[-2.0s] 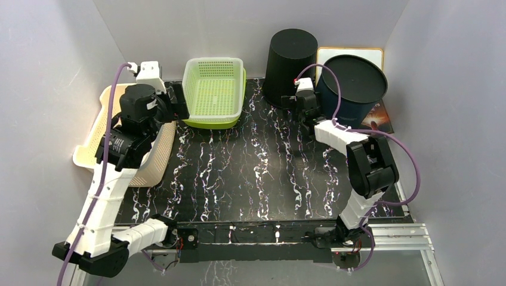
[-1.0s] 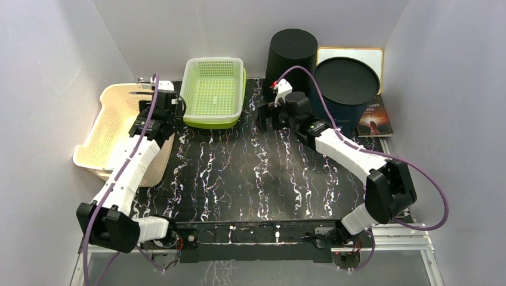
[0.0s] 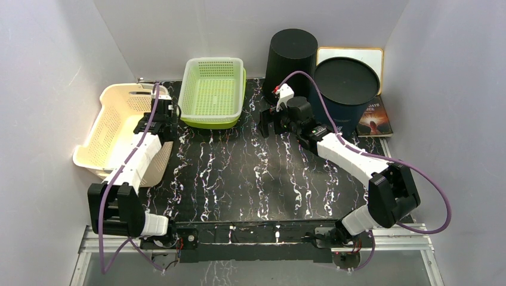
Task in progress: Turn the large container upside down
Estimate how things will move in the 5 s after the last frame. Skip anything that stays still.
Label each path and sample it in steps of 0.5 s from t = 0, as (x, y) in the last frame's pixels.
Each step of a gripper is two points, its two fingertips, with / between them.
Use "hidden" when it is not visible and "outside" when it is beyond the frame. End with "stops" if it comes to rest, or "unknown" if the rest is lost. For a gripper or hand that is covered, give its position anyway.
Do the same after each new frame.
large cream laundry basket: (126, 136) (126, 137) (129, 147) (129, 150) (132, 152) (130, 155) (127, 147) (123, 130) (129, 124) (181, 118) (213, 114)
robot's left gripper: (152, 137)/(167, 136) (153, 141)/(163, 140) (150, 143)/(161, 142) (161, 155)/(174, 153) (166, 150)/(169, 150) (164, 150)/(167, 149) (164, 152)/(167, 152) (159, 136)/(163, 135) (157, 121)/(160, 120) (188, 115)/(190, 114) (207, 113)/(208, 112)
robot's right gripper: (258, 126)/(278, 117) (258, 126)/(279, 117) (260, 127)/(280, 119) (260, 127)/(281, 120) (260, 126)/(281, 119) (260, 126)/(281, 118) (261, 127)/(282, 119) (261, 125)/(283, 118) (265, 122)/(286, 116) (273, 110)/(296, 105) (291, 64)/(317, 63)

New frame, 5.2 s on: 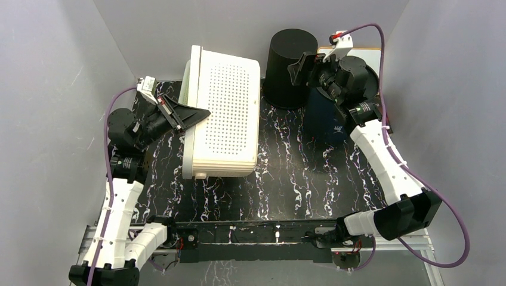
large cream laundry basket: (221, 113) (275, 143) (278, 153) (270, 154) (266, 153) (273, 150) (271, 149) (281, 157) stops
robot's left gripper: (209, 112)/(209, 111) (265, 138)/(266, 138) (269, 151)/(270, 151) (259, 155)/(259, 154) (245, 148)/(244, 148) (260, 140)/(258, 139) (240, 153)/(239, 151) (241, 174)/(242, 166) (238, 174)/(241, 161) (222, 146)/(237, 137) (206, 111)/(229, 115)
robot's right gripper: (289, 66)/(314, 64) (289, 66)/(314, 63) (289, 68)/(314, 65) (286, 72)/(311, 68) (283, 77)/(306, 74) (283, 77)/(306, 74) (283, 77)/(307, 73) (282, 79)/(305, 75) (281, 81)/(304, 77) (280, 82)/(303, 78) (277, 85)/(299, 81)

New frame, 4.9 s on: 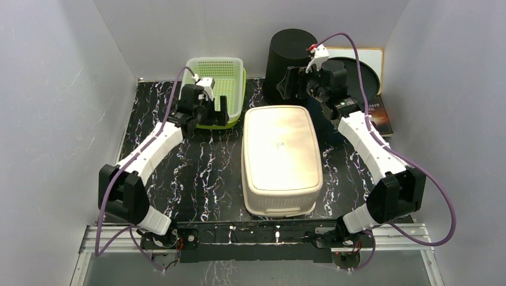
white perforated basket: (212, 90) (212, 90) (212, 90) (211, 90) (207, 89) (207, 91) (202, 101) (200, 117) (203, 148) (200, 165) (196, 169)
lime green tub: (213, 97) (213, 97) (213, 97) (212, 97) (209, 97) (204, 102) (199, 107) (198, 107) (197, 105) (197, 103) (197, 100)
robot's left gripper: (206, 117)/(228, 119) (215, 105)/(235, 112) (224, 99)/(243, 105) (227, 105)/(243, 109) (230, 109)/(233, 110) (215, 106)/(218, 107) (194, 85)/(197, 85) (176, 108)/(179, 108) (176, 139)/(179, 138) (171, 161)/(174, 160) (158, 183)/(169, 175)
robot's right gripper: (278, 85)/(300, 81) (276, 87)/(298, 82) (277, 90)/(298, 86) (277, 91)/(299, 87) (277, 92)/(298, 88) (277, 92)/(298, 88) (277, 91)/(298, 87) (272, 92)/(292, 87) (264, 97)/(284, 91) stops

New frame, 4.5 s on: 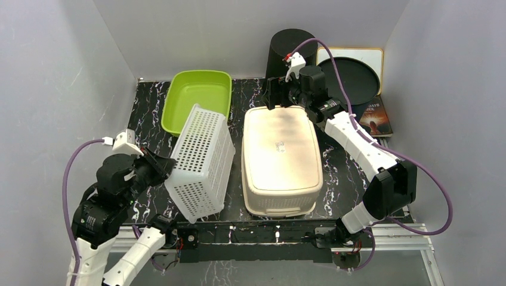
white perforated basket: (200, 164) (196, 169) (192, 173) (189, 175) stops
lime green tub: (197, 103) (197, 100) (197, 97) (197, 96) (196, 96) (195, 96) (193, 95) (193, 93) (224, 88) (212, 84) (189, 83)
robot's left gripper: (171, 161)/(174, 159) (159, 182)/(169, 175) (159, 174)/(171, 166) (193, 105)/(207, 105) (215, 102)/(228, 108) (218, 110)/(231, 115) (221, 113)/(223, 114) (218, 106)/(220, 107) (217, 76)/(219, 76) (199, 85)/(201, 85) (166, 88)/(167, 86)
robot's right gripper: (262, 98)/(282, 91) (261, 98)/(281, 92) (256, 100)/(276, 93) (248, 100)/(269, 91) (262, 78)/(287, 73) (270, 77)/(295, 73) (273, 79)/(297, 76) (277, 83)/(302, 81) (279, 89)/(304, 86) stops

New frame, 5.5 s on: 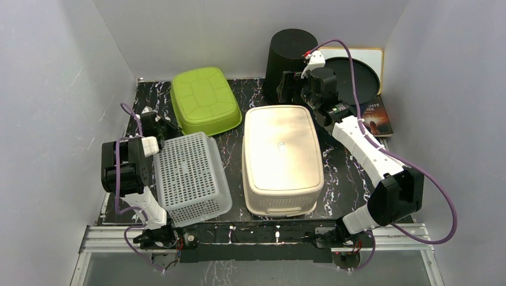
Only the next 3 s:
robot's left gripper: (179, 129)/(180, 128) (167, 128)/(182, 115) (150, 98)/(171, 88) (164, 114)/(187, 107) (189, 132)/(213, 129) (195, 136)/(220, 134) (194, 136)/(219, 134)
robot's right gripper: (278, 88)/(302, 86) (277, 89)/(301, 87) (267, 95)/(289, 91) (248, 109)/(273, 103) (246, 106)/(273, 102) (250, 111)/(277, 106) (251, 109)/(278, 105)

